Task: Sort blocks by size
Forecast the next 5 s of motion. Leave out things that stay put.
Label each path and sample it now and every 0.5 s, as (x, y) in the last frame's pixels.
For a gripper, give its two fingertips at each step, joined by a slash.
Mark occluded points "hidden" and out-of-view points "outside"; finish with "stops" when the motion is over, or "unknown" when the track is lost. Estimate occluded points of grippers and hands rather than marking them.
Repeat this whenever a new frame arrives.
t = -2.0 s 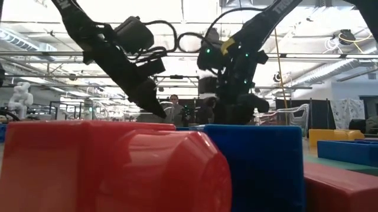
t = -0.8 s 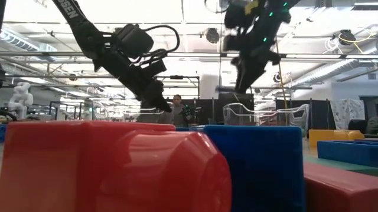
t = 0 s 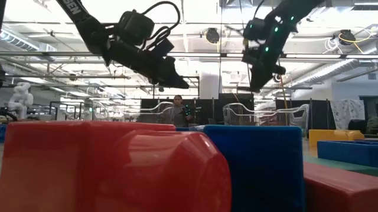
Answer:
dark flat block: (248, 90) (253, 112) hidden hidden hidden hidden hidden hidden hidden hidden hidden
clear plastic bin: (133, 115) (133, 115) (132, 115) (127, 115) (122, 115) (121, 115) (119, 115) (117, 115) (114, 115) stops
robot's left gripper: (187, 85)/(189, 85) (189, 99)/(192, 100) (190, 109)/(195, 111) (178, 119)/(182, 121) (171, 122)/(175, 125) (193, 115)/(198, 117) (184, 128)/(185, 129) (177, 135)/(177, 135) (196, 136)/(196, 136) (193, 127)/(193, 127) (190, 131)/(190, 132)
robot's right gripper: (251, 92)/(253, 92) (252, 114)/(255, 115) (243, 99)/(250, 101) (241, 69)/(246, 72) (243, 67)/(247, 70) stops

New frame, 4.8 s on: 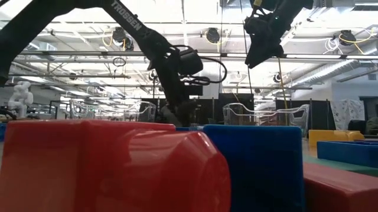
robot's left gripper: (187, 128)/(187, 128) (188, 134)/(188, 134) (196, 139)/(196, 139) (220, 129)/(220, 129) (205, 134)/(205, 134) (233, 136)/(233, 136) (212, 136)/(212, 136) (193, 129)/(193, 129) (167, 121)/(167, 121) (181, 118)/(181, 118) (206, 96)/(206, 96)
robot's right gripper: (245, 65)/(248, 68) (247, 66)/(250, 69) (247, 65)/(250, 69) (254, 68)/(257, 72) (251, 100)/(255, 105) (258, 105)/(261, 110) (243, 125)/(241, 123) (230, 133)/(228, 128) (221, 126)/(220, 124) (221, 95)/(220, 96) (196, 67)/(198, 72)

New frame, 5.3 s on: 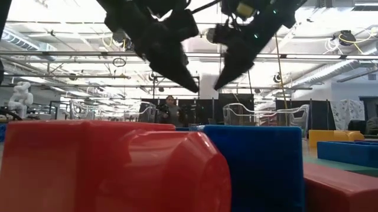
yellow flat block: hidden hidden hidden hidden (239, 103) (256, 97) (265, 109) hidden hidden hidden hidden
robot's left gripper: (194, 91)/(194, 91) (183, 85)/(183, 85) (174, 95)/(174, 95) (170, 74)/(170, 74) (173, 70)/(173, 70) (175, 69)/(175, 69) (174, 69)/(174, 68) (177, 70)/(175, 67) (201, 91)/(196, 89) (214, 133)/(210, 136) (210, 148)/(206, 151)
robot's right gripper: (215, 90)/(217, 91) (231, 123)/(231, 122) (235, 150)/(233, 147) (239, 135)/(238, 134) (252, 100)/(253, 100) (262, 98)/(265, 99) (267, 108)/(272, 108) (259, 105)/(268, 106) (249, 80)/(256, 86) (250, 67)/(257, 74) (249, 65)/(256, 72)

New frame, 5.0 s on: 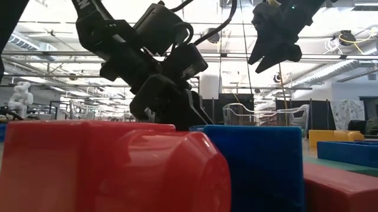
robot's left gripper: (210, 148)/(206, 151) (199, 158)/(194, 163) (193, 162)/(189, 166) (198, 137)/(195, 140) (206, 88)/(206, 90) (209, 58)/(211, 61) (211, 50)/(213, 53) (210, 51)/(213, 53) (192, 72)/(194, 77) (164, 93)/(161, 98) (145, 106)/(137, 109)
robot's right gripper: (249, 65)/(256, 72) (250, 63)/(256, 70) (251, 61)/(257, 69) (251, 62)/(257, 69) (240, 53)/(247, 62) (229, 49)/(236, 62) (218, 40)/(224, 56) (220, 50)/(221, 53) (237, 77)/(239, 78) (259, 94)/(262, 94) (253, 96)/(263, 97)

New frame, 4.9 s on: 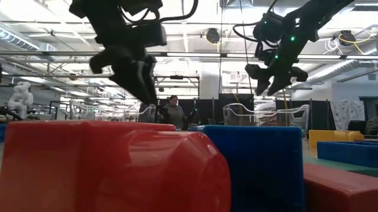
yellow flat block: hidden hidden hidden hidden hidden hidden (163, 101) (173, 91) (183, 80) (185, 81) (234, 68)
robot's left gripper: (153, 102)/(146, 105) (126, 126)/(115, 129) (121, 132)/(128, 132) (116, 145)/(124, 147) (118, 144)/(120, 145) (124, 122)/(125, 122) (154, 101)/(155, 97) (167, 90)/(168, 83) (169, 88)/(169, 81) (174, 90)/(177, 79) (181, 78)/(184, 71)
robot's right gripper: (257, 95)/(266, 96) (243, 92)/(252, 96) (242, 88)/(250, 93) (242, 86)/(251, 90) (242, 112)/(247, 112) (218, 100)/(220, 96) (206, 90)/(203, 81) (195, 93)/(191, 80) (193, 89)/(191, 81) (195, 86)/(195, 83) (241, 73)/(242, 72)

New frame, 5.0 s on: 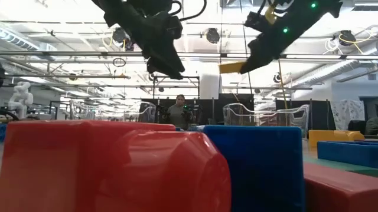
yellow flat block: (234, 68) (247, 100) (255, 119) hidden hidden hidden hidden hidden hidden hidden hidden
chunky yellow block: (336, 138) (336, 138) (336, 138) (336, 138) (336, 138) (332, 139) (328, 139) (326, 139) hidden hidden hidden
robot's left gripper: (181, 78)/(184, 71) (188, 72)/(190, 65) (201, 73)/(202, 70) (222, 90)/(225, 90) (218, 97)/(220, 96) (218, 95)/(221, 94) (217, 98)/(219, 97) stops
robot's right gripper: (241, 73)/(242, 72) (255, 97)/(259, 98) (260, 92)/(265, 95) (340, 106)/(341, 106) (371, 129)/(371, 129) (376, 142)/(376, 142) (314, 124)/(314, 124) outside (346, 141)/(346, 141) (293, 118)/(293, 118) (294, 137)/(292, 134)

